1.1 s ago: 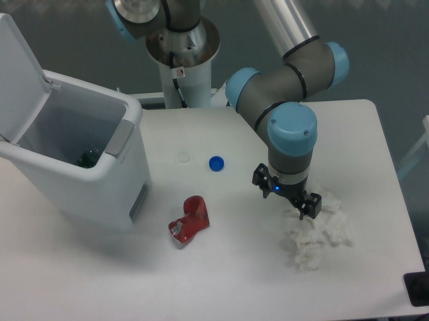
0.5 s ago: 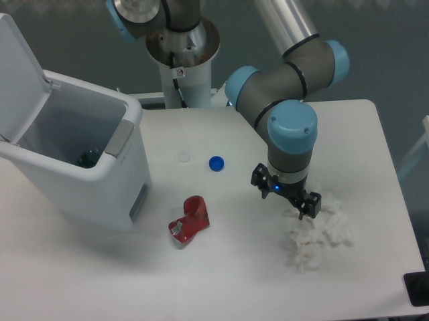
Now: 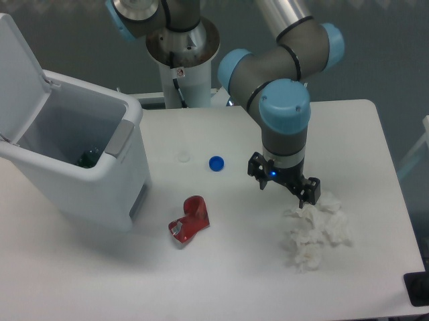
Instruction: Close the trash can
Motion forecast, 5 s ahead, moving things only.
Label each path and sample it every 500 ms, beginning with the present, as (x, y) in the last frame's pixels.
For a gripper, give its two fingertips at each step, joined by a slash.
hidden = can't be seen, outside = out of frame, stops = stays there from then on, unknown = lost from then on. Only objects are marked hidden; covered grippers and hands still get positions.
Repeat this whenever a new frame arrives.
white trash can lid: (15, 80) (15, 80) (15, 80) (15, 80) (15, 80) (15, 80) (15, 80) (17, 81) (19, 82) (28, 88) (38, 94)
gripper: (299, 204)/(263, 186) (287, 189)/(255, 181) (227, 151)/(227, 151) (142, 102)/(142, 102) (4, 51)/(4, 51) outside outside outside (9, 34)/(9, 34) (32, 47)/(32, 47) (49, 66)/(49, 66)

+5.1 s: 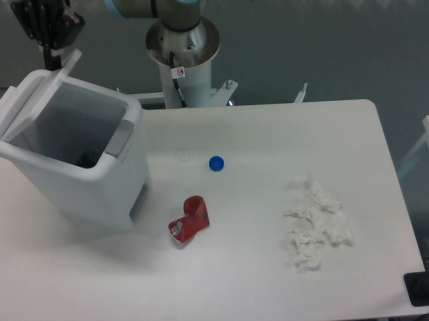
white trash can lid: (41, 95) (48, 104) (54, 112) (59, 117) (62, 121) stops
gripper: (53, 69)/(53, 69) (73, 91)/(73, 91) (87, 103)/(87, 103) (96, 115)/(96, 115) (99, 126)/(99, 126) (101, 132)/(101, 132) (101, 133)/(101, 133) (102, 134)/(102, 134) (136, 134)/(111, 127) (273, 176)/(226, 172) (339, 213)/(295, 202)

